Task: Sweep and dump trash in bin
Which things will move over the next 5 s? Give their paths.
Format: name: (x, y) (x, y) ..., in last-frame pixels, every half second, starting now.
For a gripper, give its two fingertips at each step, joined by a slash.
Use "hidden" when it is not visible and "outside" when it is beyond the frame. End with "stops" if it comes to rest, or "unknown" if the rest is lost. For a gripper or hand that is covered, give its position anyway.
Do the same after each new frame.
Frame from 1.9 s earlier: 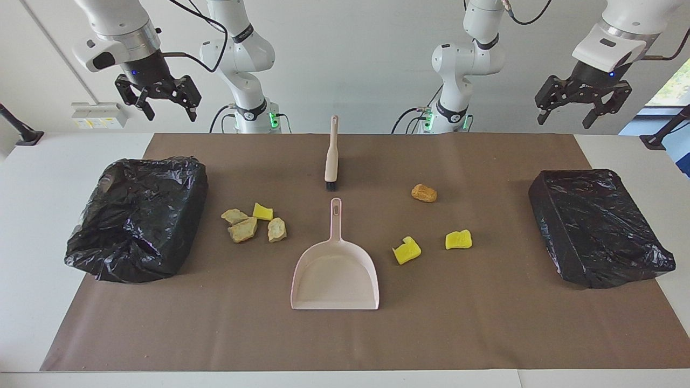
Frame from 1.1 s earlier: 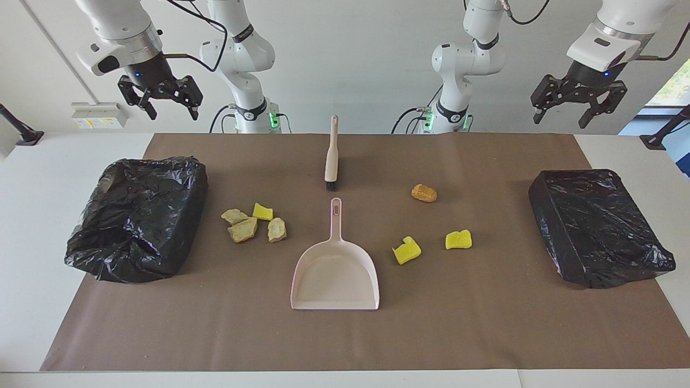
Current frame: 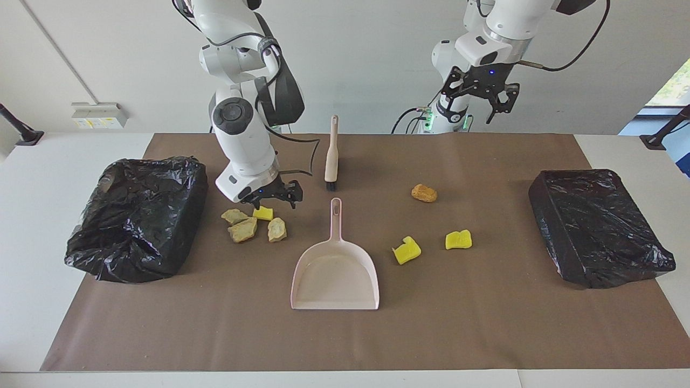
pink dustpan: (335, 266) (335, 266) (335, 266) (335, 266) (336, 269) (329, 266) (318, 258) (320, 238) (333, 216) (340, 219) (344, 220)
pink hand brush: (332, 156) (332, 156) hidden hidden (332, 156) (334, 156) (354, 169) (409, 201) (471, 241) (482, 250) (446, 238)
yellow sponge piece: (458, 239) (458, 239) (458, 239) (458, 239) (458, 239) (458, 239) (458, 239) (458, 239) (458, 239) (458, 239) (435, 223)
robot's left gripper: (449, 110)/(485, 121) (386, 120)/(417, 128) (350, 125)/(376, 131) (327, 128)/(352, 133) (323, 135)/(345, 139) (333, 138)/(340, 139) (349, 148)/(357, 148) (397, 178)/(405, 177) (453, 215)/(461, 213) (489, 229)/(497, 228) (445, 214)/(453, 214)
robot's right gripper: (261, 207)/(294, 207) (294, 215)/(324, 216) (322, 225)/(352, 224) (326, 227)/(345, 226) (328, 230)/(338, 229) (306, 228)/(316, 223) (281, 223)/(290, 216) (275, 219)/(280, 210) (292, 208)/(295, 200) (301, 208)/(304, 200) (306, 204)/(310, 197)

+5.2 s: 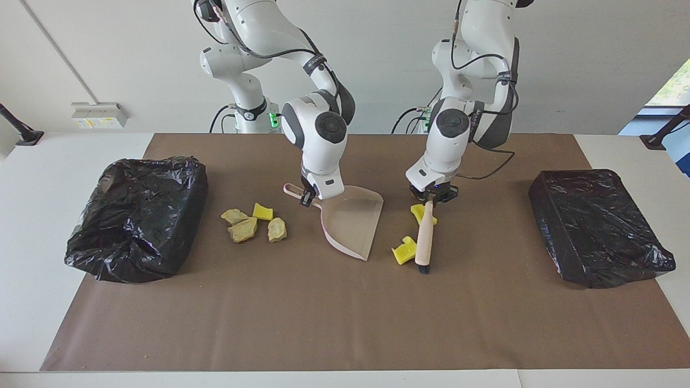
pink dustpan: (345, 220) (345, 220) (343, 218) (341, 216) (339, 214) (339, 214) (339, 214) (339, 214) (325, 222) (267, 214) (167, 199)
pink hand brush: (426, 231) (376, 205) (396, 190) (419, 176) (433, 173) (413, 186) (378, 186) (385, 181) (398, 189) (388, 185) (358, 160)
notched yellow sponge piece: (405, 251) (360, 241) (355, 237) (352, 234) (350, 232) (349, 231) (348, 230) (345, 230) (329, 238) (264, 230) (156, 214)
yellow sponge piece: (423, 214) (408, 207) (408, 207) (408, 207) (406, 207) (393, 215) (370, 227) (365, 226) (351, 235) (289, 229) (184, 212)
orange-brown bread roll: (424, 193) (424, 193) (424, 193) (424, 193) (422, 194) (397, 202) (334, 212) (331, 213) (316, 219) (257, 208) (155, 191)
robot's left gripper: (426, 205)/(434, 206) (379, 180)/(386, 182) (387, 161)/(395, 162) (416, 139)/(423, 138) (415, 153)/(421, 150) (396, 173)/(402, 170) (364, 165)/(371, 165) (375, 156)/(382, 156) (395, 165)/(403, 165) (388, 163)/(395, 163) (349, 139)/(356, 139)
robot's right gripper: (306, 204)/(310, 197) (306, 204)/(310, 196) (306, 204)/(309, 196) (303, 205)/(306, 197) (301, 206)/(304, 198) (300, 206)/(303, 198) (300, 206)/(303, 198) (300, 206)/(303, 198) (293, 209)/(296, 201) (228, 195)/(234, 187) (118, 176)/(126, 168)

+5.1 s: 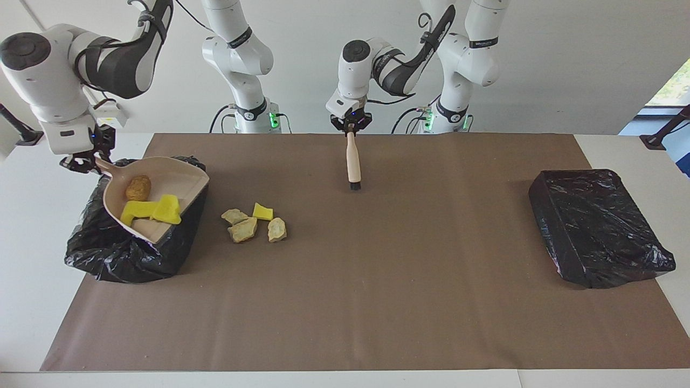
pink dustpan: (150, 196) (109, 193) (100, 183) (97, 170) (98, 164) (102, 157) (155, 162) (250, 194) (328, 227) (354, 243) (352, 246)
notched yellow sponge piece: (138, 211) (111, 211) (135, 205) (137, 195) (150, 191) (152, 196) stops
yellow sponge piece: (166, 209) (140, 209) (159, 208) (151, 208) stops
orange-brown bread roll: (138, 189) (104, 189) (158, 186) (166, 180) stops
robot's left gripper: (346, 136)/(353, 135) (342, 131)/(349, 131) (340, 134)/(349, 134) (338, 145)/(364, 147) (376, 150)/(408, 155) (453, 136)/(493, 143) (511, 108)/(555, 113) (530, 103)/(574, 107) (529, 98)/(573, 102) (532, 98)/(575, 102) (546, 94)/(588, 96)
robot's right gripper: (100, 172)/(109, 164) (50, 171)/(58, 162) (48, 173)/(51, 162) (42, 139)/(46, 129) (46, 150)/(48, 140) (39, 133)/(44, 124) (86, 133)/(96, 126) (221, 158)/(231, 154) (314, 191)/(324, 189) (356, 207)/(366, 207) (349, 209)/(360, 209)

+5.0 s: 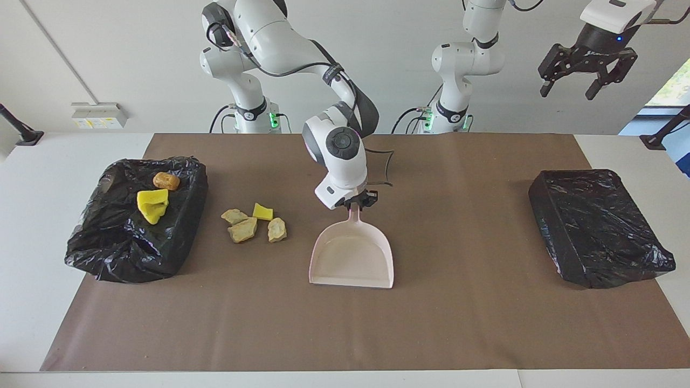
pink dustpan: (351, 246) (351, 246) (351, 246) (351, 246) (351, 246) (351, 246) (351, 246) (351, 246) (350, 247) (355, 243) (355, 231)
pink hand brush: hidden hidden (347, 151) (347, 151) (347, 151) (345, 151) (328, 156) (287, 170) (253, 191) (221, 207) (232, 211)
robot's left gripper: (546, 94)/(588, 96) (544, 96)/(586, 98) (536, 96)/(577, 99) (468, 136)/(507, 144) (404, 173)/(438, 184) (353, 200)/(383, 208) (343, 204)/(372, 209) (342, 208)/(366, 212) (352, 213)/(362, 215) (376, 208)/(384, 213) (385, 206)/(389, 214)
robot's right gripper: (349, 209)/(360, 209) (327, 190)/(357, 192) (325, 137)/(354, 136) (328, 122)/(354, 121) (335, 127)/(357, 126) (341, 128)/(348, 128) (323, 129)/(330, 129) (282, 143)/(290, 143) (247, 164)/(255, 164) (218, 177)/(227, 177) (230, 181)/(237, 182)

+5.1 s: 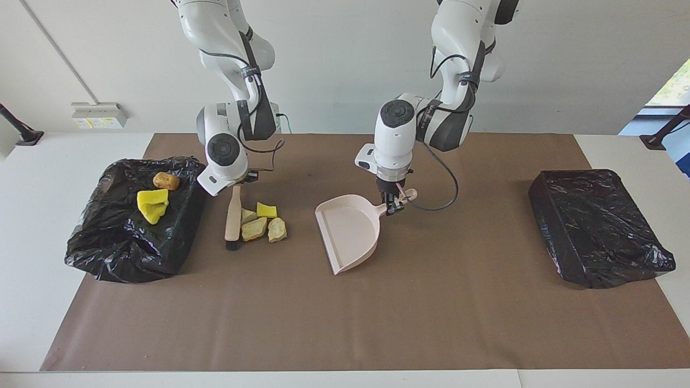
pink hand brush: (234, 211) (268, 203) (258, 198) (268, 184) (298, 185) (319, 186) (303, 191) (284, 204) (311, 201) (319, 195) (289, 212)
small yellow-green sponge piece: (266, 210) (291, 198) (293, 197) (296, 197) (312, 196) (328, 201) (336, 202) (338, 206) (351, 202) (359, 201) (361, 202)
tan bread chunk: (245, 216) (281, 209) (282, 209) (286, 210) (308, 218) (332, 228) (336, 231) (334, 226) (352, 220) (363, 218) (365, 218)
tan bread chunk: (253, 228) (286, 224) (288, 224) (290, 225) (301, 230) (307, 232) (307, 232) (313, 228) (336, 216) (346, 213) (347, 213)
rounded tan bread chunk: (277, 230) (301, 232) (302, 232) (303, 233) (311, 243) (313, 250) (313, 250) (310, 252) (298, 261) stops
robot's right gripper: (234, 181)/(242, 181) (270, 173)/(277, 173) (259, 167)/(267, 167) (268, 151)/(275, 152) (300, 157)/(307, 157) (329, 159)/(336, 158) (293, 158)/(300, 157) (266, 183)/(274, 182) (292, 183)/(299, 180) (308, 167)/(315, 162) (274, 184)/(281, 182)

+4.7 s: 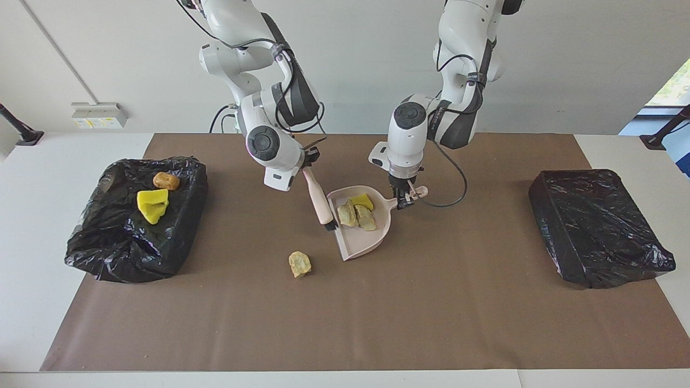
pink dustpan: (364, 220) (364, 220) (364, 220) (364, 220) (368, 221) (370, 222) (371, 222) (373, 222) (381, 222) (438, 220) (533, 208)
pink hand brush: (317, 193) (274, 224) (278, 239) (301, 226) (318, 205) (315, 202) (330, 197) (333, 195) (324, 181) (324, 156) (342, 153)
small yellow-green sponge piece: (361, 202) (361, 202) (361, 202) (361, 202) (364, 202) (365, 203) (368, 203) (371, 203) (379, 204) (435, 202) (526, 187)
tan bread chunk: (365, 218) (365, 218) (365, 218) (365, 218) (367, 218) (369, 219) (373, 219) (376, 219) (384, 221) (441, 220) (540, 204)
tan bread chunk: (347, 213) (347, 213) (347, 213) (347, 213) (351, 212) (352, 211) (357, 210) (360, 211) (368, 212) (423, 209) (518, 195)
rounded tan bread chunk: (300, 264) (300, 264) (302, 263) (326, 245) (338, 225) (340, 223) (347, 218) (351, 220) (358, 223) (411, 220) (508, 208)
robot's left gripper: (397, 200)/(400, 208) (397, 200)/(400, 208) (397, 200)/(400, 208) (397, 200)/(400, 208) (399, 201)/(402, 208) (401, 202)/(405, 210) (402, 202)/(406, 210) (403, 203)/(406, 210) (413, 206)/(416, 214) (472, 206)/(476, 214) (572, 184)/(580, 193)
robot's right gripper: (300, 169)/(307, 165) (253, 198)/(261, 196) (257, 218)/(264, 215) (281, 204)/(288, 200) (305, 176)/(312, 173) (301, 174)/(308, 172) (318, 168)/(325, 166) (324, 166)/(332, 163) (315, 150)/(323, 149) (325, 123)/(333, 123) (342, 131)/(349, 131)

